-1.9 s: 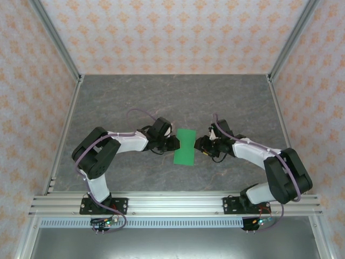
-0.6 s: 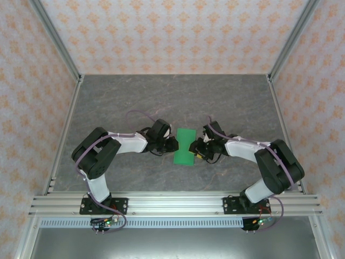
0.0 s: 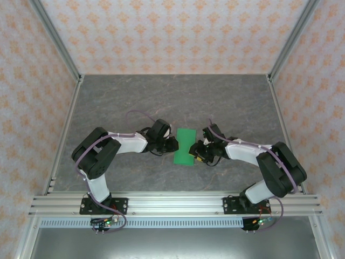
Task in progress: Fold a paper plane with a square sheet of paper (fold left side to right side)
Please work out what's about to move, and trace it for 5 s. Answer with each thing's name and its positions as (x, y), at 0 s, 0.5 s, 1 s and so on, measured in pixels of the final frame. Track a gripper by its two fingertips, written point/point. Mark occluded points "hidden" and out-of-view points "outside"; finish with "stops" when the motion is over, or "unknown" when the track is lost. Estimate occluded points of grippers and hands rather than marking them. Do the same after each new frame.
robot's left gripper: (176, 148)/(178, 148) (176, 148)/(178, 148) (175, 147)/(179, 146) (167, 141)/(174, 141) (160, 145)/(168, 147) (182, 159)/(190, 167) (188, 156)/(197, 165) (187, 155)/(191, 159) (189, 156)/(189, 156) (189, 159)/(189, 159) (185, 154)/(185, 154)
robot's right gripper: (190, 154)/(195, 157) (189, 154)/(194, 157) (188, 152)/(194, 155) (186, 144)/(191, 147) (185, 142)/(191, 145) (185, 140)/(190, 143) (184, 139)/(189, 143) (185, 140)/(190, 144) (187, 139)/(192, 143) (187, 137)/(193, 141) (196, 126)/(206, 131)

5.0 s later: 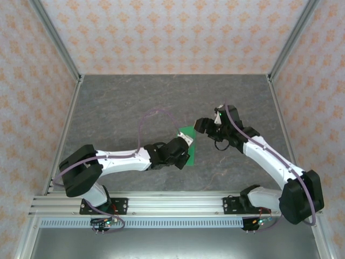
robot's left gripper: (185, 154)/(185, 154) (182, 150)/(182, 150) (183, 150)/(184, 151) (179, 150)/(185, 154) (181, 154)/(183, 155) (180, 151)/(180, 151) (180, 152)/(180, 152) (178, 151)/(178, 151) stops
robot's right gripper: (196, 126)/(206, 131) (194, 151)/(199, 153) (188, 154)/(191, 156) (187, 153)/(190, 155) (187, 153)/(190, 155) (188, 153)/(191, 155) (188, 158)/(190, 160) stops

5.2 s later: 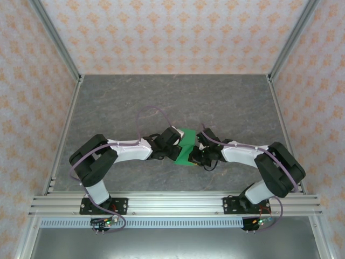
robot's right gripper: (190, 161)/(192, 162) (190, 161)/(192, 162) (189, 161)/(191, 162) (189, 161)/(191, 162) (189, 158)/(191, 159) (185, 146)/(187, 147) (183, 146)/(184, 147) (183, 147)/(185, 148) stops

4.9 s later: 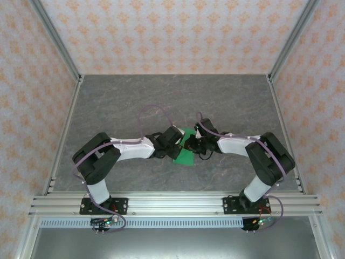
robot's left gripper: (176, 148)/(176, 148) (176, 149)/(176, 149) (176, 148)/(177, 148) (178, 143)/(180, 144) (179, 155)/(180, 156) (176, 159)/(177, 159) (176, 160)/(176, 160) (171, 163)/(171, 163) (178, 161)/(178, 161) stops

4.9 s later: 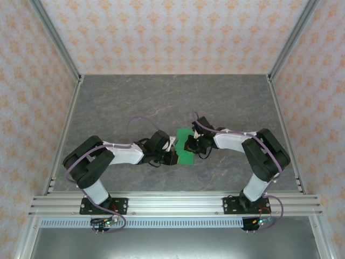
robot's right gripper: (186, 150)/(187, 150) (186, 150)/(187, 150) (186, 150)/(188, 150) (186, 150)/(188, 150) (186, 150)/(188, 150) (186, 150)/(188, 150) (186, 149)/(188, 150) (183, 153)/(184, 154) (182, 157)/(183, 157) stops

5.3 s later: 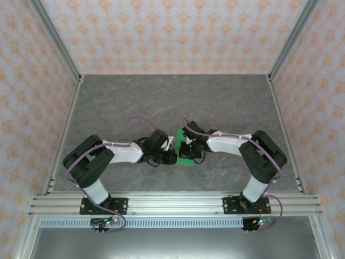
robot's left gripper: (176, 160)/(176, 160) (176, 160)/(176, 160) (176, 160)/(176, 160) (175, 159)/(176, 159) (175, 160)/(176, 160) (176, 158)/(176, 158) (182, 156)/(183, 156) (181, 158)/(182, 158) (176, 162)/(177, 162) (167, 162)/(169, 162) (168, 147)/(176, 147)
robot's right gripper: (181, 156)/(182, 157) (182, 156)/(183, 156) (189, 153)/(189, 153) (197, 149)/(198, 149) (191, 144)/(192, 144) (189, 151)/(189, 151) (189, 151)/(190, 151) (189, 151)/(190, 151) (189, 151)/(190, 151) (188, 145)/(192, 146) (194, 144)/(205, 147)

